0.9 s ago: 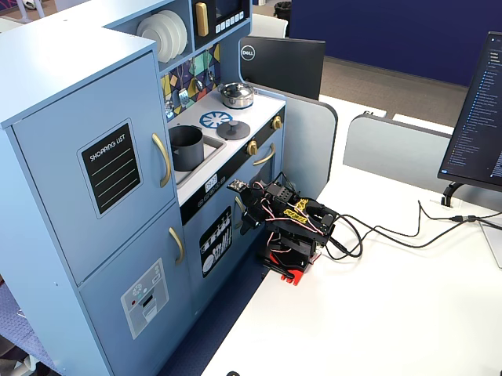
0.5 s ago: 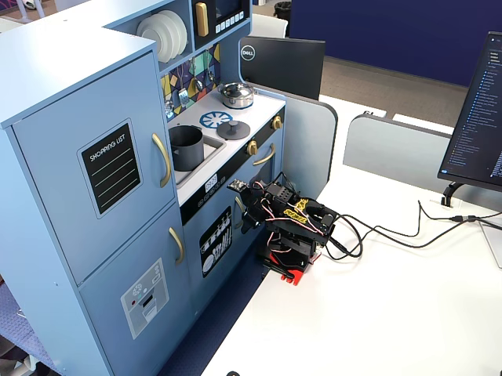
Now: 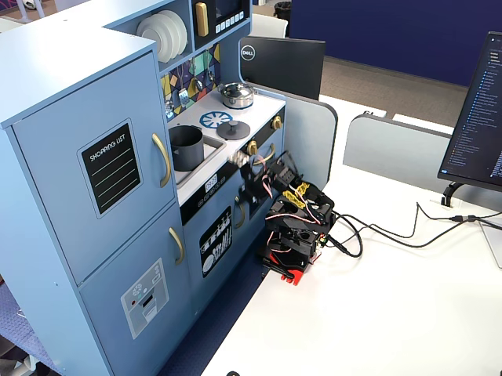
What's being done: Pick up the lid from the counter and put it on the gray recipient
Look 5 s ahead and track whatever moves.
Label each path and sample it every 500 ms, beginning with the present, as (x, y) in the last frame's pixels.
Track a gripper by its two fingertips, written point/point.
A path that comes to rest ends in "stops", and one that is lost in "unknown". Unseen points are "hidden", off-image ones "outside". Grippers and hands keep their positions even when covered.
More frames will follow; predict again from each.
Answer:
gray round lid with knob: (233, 130) (233, 130) (233, 130) (233, 130) (233, 130) (231, 128) (218, 110) (194, 111) (184, 122) (184, 131) (184, 132)
black robot gripper: (238, 203)/(242, 201) (229, 139)/(234, 137) (223, 132)/(234, 127) (223, 129)/(235, 124) (223, 129)/(235, 124) (225, 125)/(233, 122) (213, 108)/(219, 104) (189, 108)/(195, 104) (180, 117)/(184, 113) (177, 128)/(182, 124) (177, 129)/(182, 124)

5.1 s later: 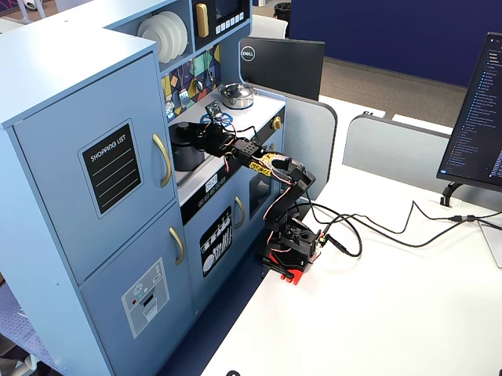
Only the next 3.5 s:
black robot gripper: (177, 129)/(182, 125) (177, 132)/(183, 128) (176, 134)/(184, 127) (181, 141)/(194, 131) (202, 169)/(213, 159) (229, 218)/(234, 214) (237, 230)/(240, 228) (240, 232)/(242, 231)

